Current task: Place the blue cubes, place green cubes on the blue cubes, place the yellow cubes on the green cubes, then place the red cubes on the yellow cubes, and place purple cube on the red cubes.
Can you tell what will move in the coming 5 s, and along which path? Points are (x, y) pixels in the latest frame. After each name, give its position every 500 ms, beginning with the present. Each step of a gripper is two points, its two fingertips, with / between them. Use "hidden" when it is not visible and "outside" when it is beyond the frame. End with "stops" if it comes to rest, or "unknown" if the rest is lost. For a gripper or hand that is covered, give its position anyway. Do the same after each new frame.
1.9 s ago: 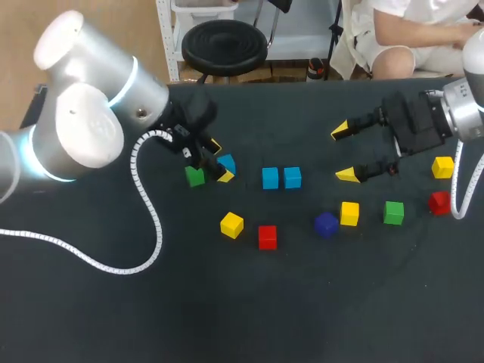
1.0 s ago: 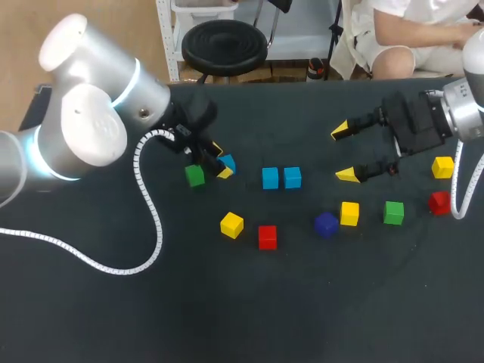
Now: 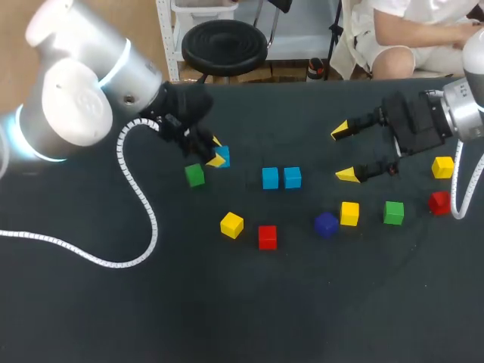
blue cube: (221, 157) (221, 157) (233, 156) (240, 181) (242, 181) (244, 183) (245, 186) (246, 184) (247, 182) stops
robot's left gripper: (220, 152)/(221, 162) (219, 152)/(221, 162) (230, 150)/(231, 161) (238, 174)/(239, 185) (241, 175)/(242, 186) (244, 176)/(244, 187) (244, 181)/(244, 191) (243, 180)/(244, 190) (246, 178)/(247, 188) (248, 176)/(249, 186) (247, 173)/(248, 183)

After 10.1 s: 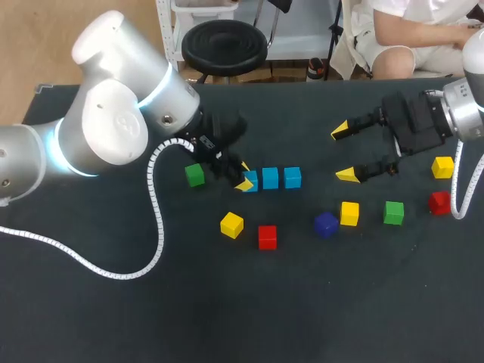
robot's left gripper: (247, 177)/(249, 186) (247, 176)/(248, 185) (247, 176)/(249, 186) (247, 174)/(249, 184) (247, 174)/(249, 185) (247, 157)/(251, 185) (224, 140)/(230, 166) (197, 132)/(206, 158) (184, 135)/(194, 162) (182, 129)/(191, 157) (181, 151)/(188, 177)

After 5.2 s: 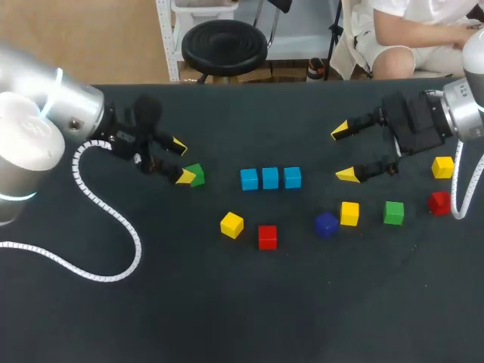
green cube: (195, 175) (195, 175) (195, 175) (195, 175) (195, 175) (195, 175) (195, 175) (195, 173) (195, 171) (202, 169) (209, 166)
robot's left gripper: (184, 152)/(191, 178) (181, 148)/(190, 172) (179, 151)/(188, 172) (178, 160)/(188, 183) (184, 156)/(196, 180) (185, 155)/(197, 179) (186, 160)/(199, 183) (188, 161)/(201, 184) (194, 163)/(197, 172) (206, 156)/(208, 166) (217, 154)/(219, 166)

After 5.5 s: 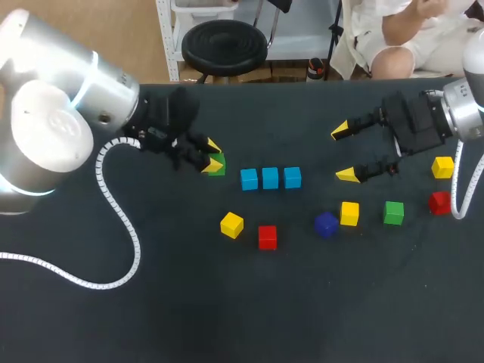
green cube: (216, 164) (241, 172) (265, 179) (263, 178) (262, 177) (263, 175) stops
robot's left gripper: (217, 154)/(218, 166) (264, 163)/(265, 175) (267, 168)/(268, 180) (267, 170)/(268, 182) (264, 166)/(265, 178) (265, 166)/(266, 178) (265, 165)/(266, 177) stops

